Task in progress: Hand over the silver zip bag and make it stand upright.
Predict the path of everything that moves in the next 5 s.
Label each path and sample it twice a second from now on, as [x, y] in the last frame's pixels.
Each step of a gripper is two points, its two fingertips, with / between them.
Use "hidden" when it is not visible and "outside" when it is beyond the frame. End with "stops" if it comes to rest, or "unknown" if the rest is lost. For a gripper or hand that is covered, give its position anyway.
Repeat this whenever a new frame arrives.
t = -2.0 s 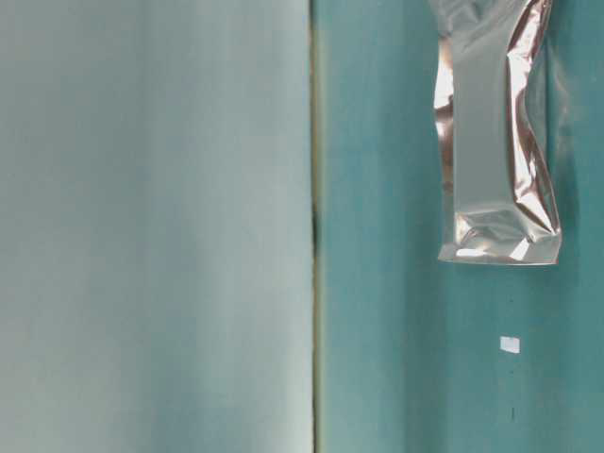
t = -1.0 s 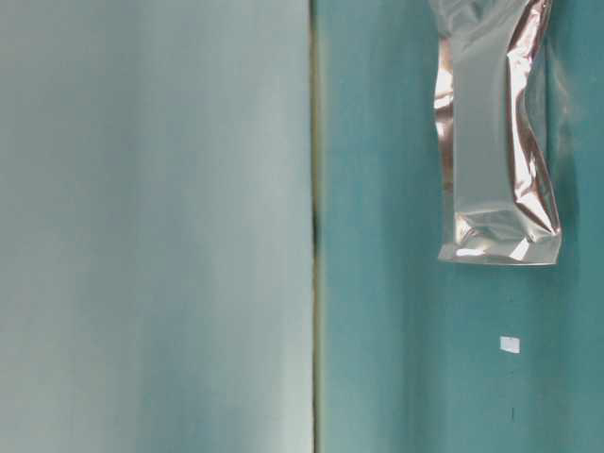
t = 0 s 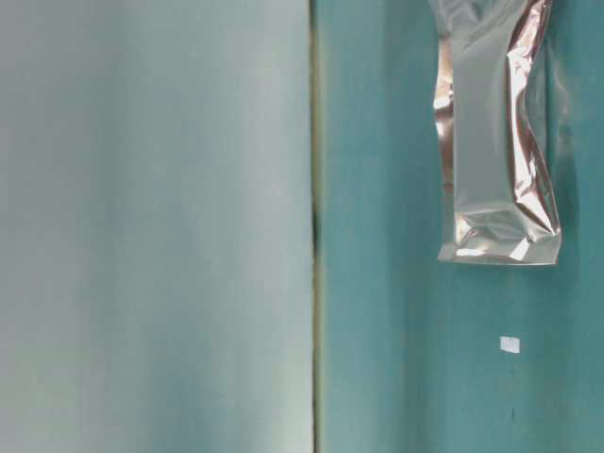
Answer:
silver zip bag: [494, 115] [494, 115] [494, 115] [474, 111] [426, 99] [378, 88] [343, 107] [317, 147] [330, 147] [334, 181] [343, 183]
left gripper: outside [446, 26]/[507, 7] [469, 30]/[508, 16] [463, 21]/[471, 17] [380, 27]/[387, 26] [297, 34]/[302, 36] [250, 74]/[254, 77] [228, 136]/[231, 139] [243, 146]/[246, 149] [254, 174]/[257, 176] [262, 176]/[265, 178]
right gripper: outside outside outside outside outside outside outside outside [156, 448]/[143, 444] [207, 445]/[197, 440] [213, 444]/[203, 439]

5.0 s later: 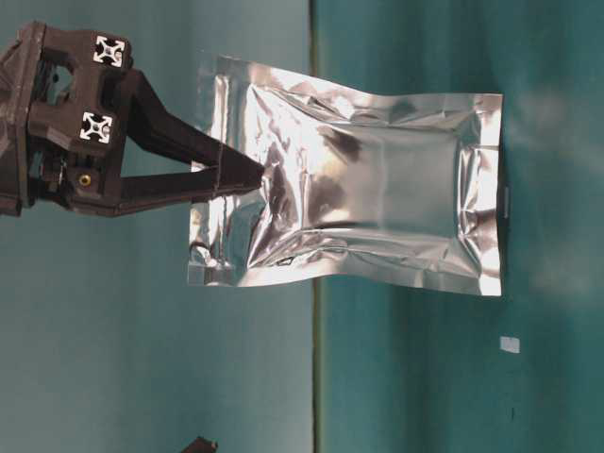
silver zip bag: [343, 183] [347, 182] [350, 185] [352, 185] [352, 185] [352, 185] [353, 185] [354, 186] [355, 185] [359, 181] [350, 180]
left gripper: [262, 176]/[265, 178] [268, 176]/[270, 177] [271, 180]/[273, 181] [274, 179]/[276, 180] [274, 179]/[276, 180] [275, 179]/[277, 180] [276, 179]/[277, 181] [276, 180]/[278, 181] [280, 178]/[281, 180] [287, 174]/[289, 176] [295, 154]/[259, 184]
right gripper: [213, 444]/[203, 439] [227, 428]/[217, 423] [316, 400]/[297, 383] [405, 300]/[375, 297] [443, 258]/[409, 268] [448, 234]/[418, 248] [448, 216]/[426, 228] [448, 199]/[433, 208] [451, 187]/[441, 195] [456, 184]/[448, 191] [451, 184]/[444, 191]

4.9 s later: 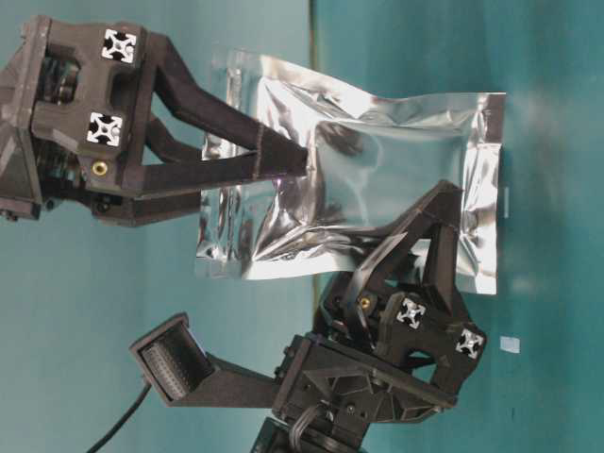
left gripper: [308, 161]/[269, 193] [245, 125]/[221, 147] [181, 90]/[174, 100] [128, 47]/[133, 48] [114, 7]/[119, 8] [99, 1]/[102, 1] outside outside outside outside outside
right gripper: [451, 184]/[444, 191] [452, 186]/[444, 192] [452, 188]/[445, 194] [454, 190]/[447, 196] [458, 191]/[451, 196] stops

